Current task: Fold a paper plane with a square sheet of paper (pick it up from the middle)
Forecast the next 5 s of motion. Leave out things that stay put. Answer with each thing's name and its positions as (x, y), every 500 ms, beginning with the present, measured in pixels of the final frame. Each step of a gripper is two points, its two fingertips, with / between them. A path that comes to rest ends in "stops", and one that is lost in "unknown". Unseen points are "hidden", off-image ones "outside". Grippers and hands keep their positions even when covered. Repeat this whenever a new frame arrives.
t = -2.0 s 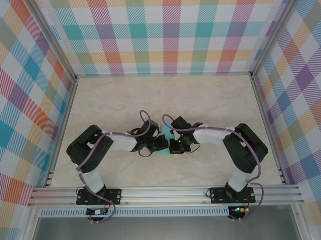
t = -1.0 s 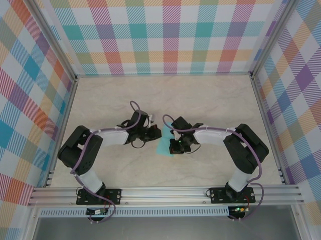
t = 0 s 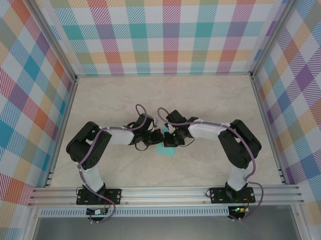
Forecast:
robot's left gripper: (163, 140)/(163, 140) (163, 140)/(163, 140) (163, 140)/(163, 140) (163, 140)/(163, 140) (163, 140)/(163, 140) (160, 138)/(166, 136) (154, 142)/(161, 138) (157, 143)/(163, 139) (162, 143)/(168, 140) (167, 141)/(170, 139) (167, 138)/(167, 138)
robot's right gripper: (165, 146)/(165, 146) (170, 152)/(170, 152) (172, 155)/(172, 155) (169, 153)/(169, 153) (174, 158)/(174, 158) (176, 143)/(182, 144) (171, 137)/(177, 138) (171, 140)/(172, 140) (174, 139)/(174, 139) (174, 138)/(176, 138) (181, 121)/(196, 124)

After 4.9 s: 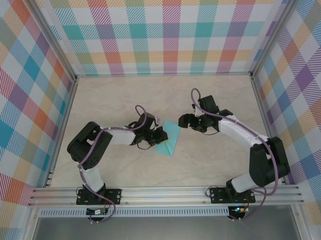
light blue paper: (168, 137) (156, 118) (146, 114) (152, 121) (159, 129) (161, 131) (161, 132) (160, 135) (161, 136) (163, 137) (165, 138)
robot's left gripper: (168, 139)/(168, 139) (160, 118)/(160, 118) (142, 116)/(142, 116) (156, 128)/(156, 128) (162, 133)/(170, 138) (154, 125)/(171, 125) (123, 134)/(139, 126) (123, 135)/(139, 127) (131, 137)/(143, 129) (157, 135)/(159, 133) (158, 135)/(160, 134)
robot's right gripper: (179, 125)/(191, 127) (191, 117)/(208, 122) (200, 120)/(218, 126) (207, 119)/(224, 128) (209, 119)/(226, 129) (193, 117)/(202, 121) (154, 128)/(158, 129) (149, 137)/(153, 137) (156, 143)/(160, 143) (174, 136)/(181, 140) (173, 138)/(180, 142)

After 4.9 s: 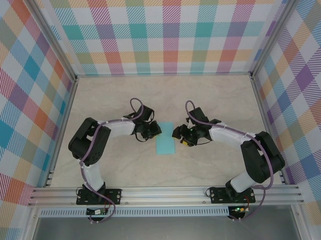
robot's right gripper: (173, 137)/(180, 142) (172, 142)/(178, 147) (170, 147)/(175, 150) (169, 148)/(174, 151) (173, 148)/(173, 148) (166, 141)/(166, 141) (164, 142)/(164, 142) (162, 141)/(162, 141) stops

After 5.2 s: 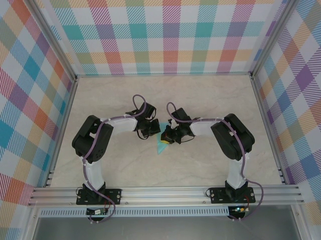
robot's left gripper: (159, 132)/(159, 132) (153, 131)/(153, 131) (147, 135)/(148, 135) (154, 135)/(154, 135) (158, 140)/(158, 140) stops

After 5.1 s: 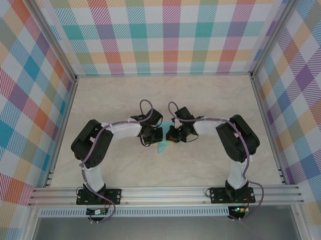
robot's left gripper: (159, 141)/(159, 141) (160, 141)/(160, 141) (160, 141)/(160, 141) (160, 141)/(160, 141) (160, 141)/(160, 141) (165, 140)/(165, 140) (165, 148)/(165, 148) (165, 149)/(165, 149) (162, 152)/(162, 152) (158, 155)/(158, 155) (160, 150)/(160, 150)
robot's right gripper: (167, 140)/(167, 140) (181, 133)/(181, 133) (170, 138)/(170, 138) stops

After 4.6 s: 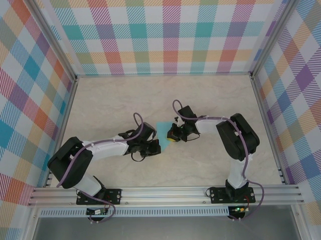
robot's left gripper: (160, 152)/(160, 152) (160, 151)/(160, 151) (160, 151)/(160, 151) (160, 151)/(160, 151) (159, 151)/(159, 151) (159, 152)/(159, 152) (160, 152)/(160, 152) (163, 141)/(163, 141) (160, 141)/(160, 141) stops
robot's right gripper: (168, 139)/(168, 139) (169, 139)/(169, 139) (168, 140)/(168, 140) (165, 147)/(165, 147) (165, 148)/(165, 148) (169, 143)/(169, 143) (181, 134)/(181, 134) (179, 129)/(185, 134) (175, 134)/(180, 139) (171, 137)/(176, 141) (168, 137)/(170, 139)

